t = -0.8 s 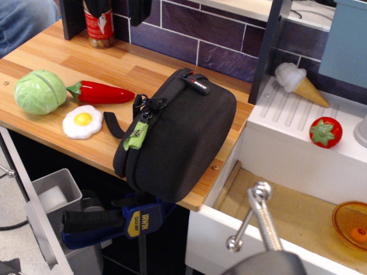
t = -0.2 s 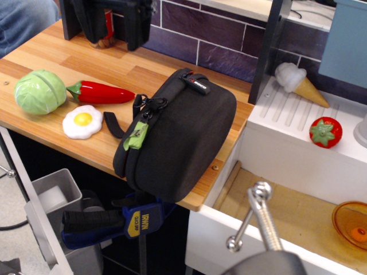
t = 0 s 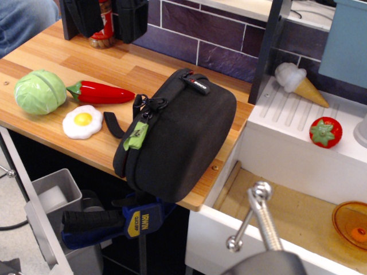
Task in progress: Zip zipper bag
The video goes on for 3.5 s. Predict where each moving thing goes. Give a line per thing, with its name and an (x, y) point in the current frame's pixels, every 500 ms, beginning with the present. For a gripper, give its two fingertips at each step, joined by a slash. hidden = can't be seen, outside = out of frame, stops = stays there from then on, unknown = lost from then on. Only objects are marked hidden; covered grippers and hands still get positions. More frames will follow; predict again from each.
black zipper bag: (175, 134) (175, 134) (175, 134) (176, 134) (177, 135) (171, 135) (164, 133) (162, 133)
black robot gripper: (90, 36)/(129, 42) (93, 83)/(138, 99) (107, 121)/(150, 139) (112, 142)/(151, 159) (122, 150)/(135, 156) (101, 161)/(113, 169) (88, 197)/(101, 207) (88, 198)/(99, 206)

